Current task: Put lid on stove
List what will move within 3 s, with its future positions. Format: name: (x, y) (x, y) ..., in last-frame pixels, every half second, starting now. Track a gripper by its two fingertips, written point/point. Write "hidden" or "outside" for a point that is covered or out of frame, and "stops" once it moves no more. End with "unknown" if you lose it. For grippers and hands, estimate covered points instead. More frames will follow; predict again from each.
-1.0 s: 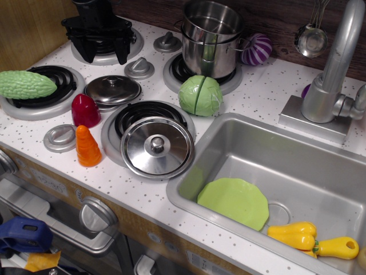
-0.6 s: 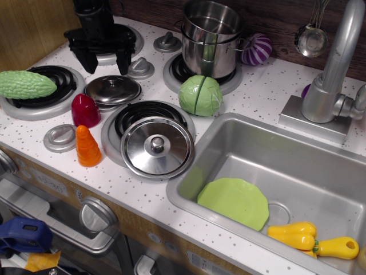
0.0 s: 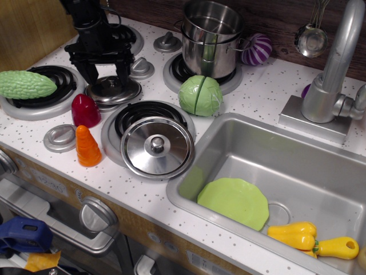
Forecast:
small steel lid: (114, 90) (114, 90) (113, 90) (101, 62) (90, 37) (95, 34) (101, 32)
black robot gripper: (92, 84)/(124, 84) (97, 85)/(117, 85) (104, 85)/(114, 84) (94, 58)/(105, 58) (84, 33)/(95, 33) (89, 31)/(100, 32) (94, 29)/(105, 30)

